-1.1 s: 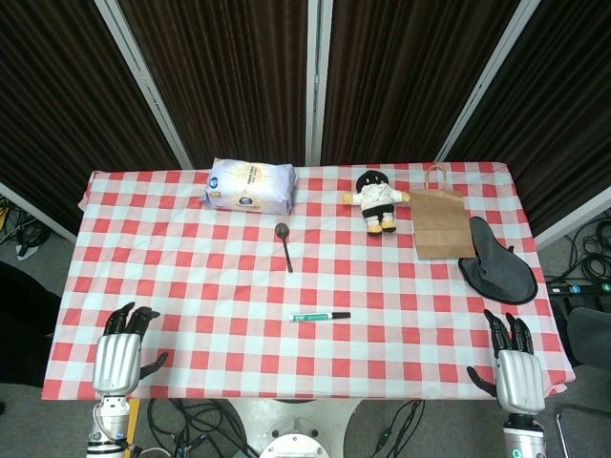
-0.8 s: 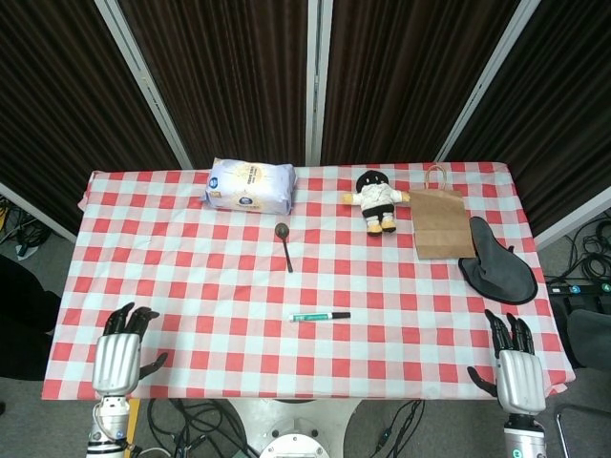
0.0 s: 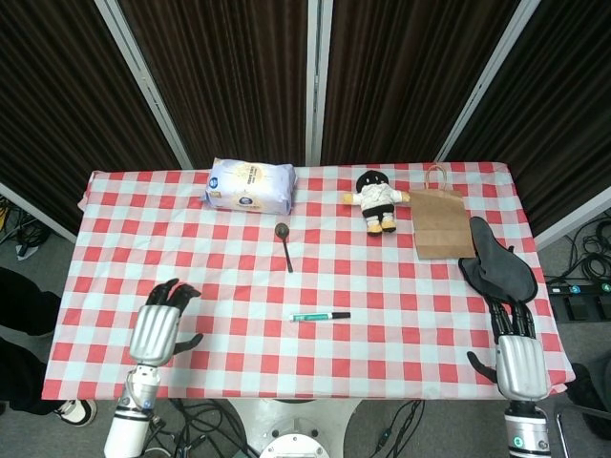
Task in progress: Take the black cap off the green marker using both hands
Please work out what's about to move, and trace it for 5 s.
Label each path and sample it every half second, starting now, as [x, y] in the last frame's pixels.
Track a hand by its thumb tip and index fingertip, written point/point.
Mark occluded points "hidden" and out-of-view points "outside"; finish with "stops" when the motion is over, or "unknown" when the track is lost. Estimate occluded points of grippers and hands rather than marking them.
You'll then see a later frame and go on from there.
green marker: [314, 317] [314, 317] [314, 317] [314, 317] [314, 317] [320, 315] [337, 310] [347, 303] [345, 297] stops
black marker cap: [341, 315] [341, 315] [341, 315] [341, 315] [341, 313] [347, 309] [364, 303] [376, 298] [373, 292] stops
left robot hand: [201, 335]/[200, 294] [279, 333]/[283, 292] [307, 332]/[313, 301] [306, 325]/[312, 305] [307, 323]/[312, 309] [313, 322]/[318, 308] [328, 319]/[333, 301] [338, 311]/[344, 294] [335, 305]/[341, 288] stops
right robot hand: [469, 353]/[486, 296] [471, 348]/[488, 290] [472, 351]/[489, 292] [474, 352]/[492, 294] [473, 352]/[491, 294] [469, 350]/[483, 292] [447, 336]/[449, 288] [406, 315]/[396, 283] [377, 304]/[367, 281] [370, 299]/[363, 284] [368, 295]/[362, 286]

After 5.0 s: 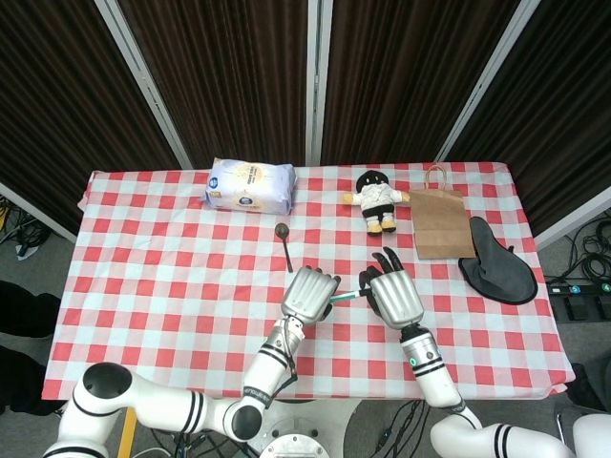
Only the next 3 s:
green marker: [342, 297] [342, 297] [325, 298] [305, 301] [290, 303] stops
black marker cap: [369, 291] [370, 290] [390, 292] [400, 298] [398, 304] [391, 303] [391, 303]
left robot hand: [331, 305]/[337, 287] [331, 305]/[337, 287] [314, 306]/[320, 288] [294, 309]/[301, 288] [277, 311]/[286, 287] [234, 291]/[235, 259] [163, 326]/[157, 291]
right robot hand: [368, 295]/[362, 286] [368, 294]/[364, 286] [389, 296]/[385, 288] [402, 304]/[398, 287] [406, 315]/[399, 282] [437, 322]/[434, 281] [462, 358]/[464, 311]

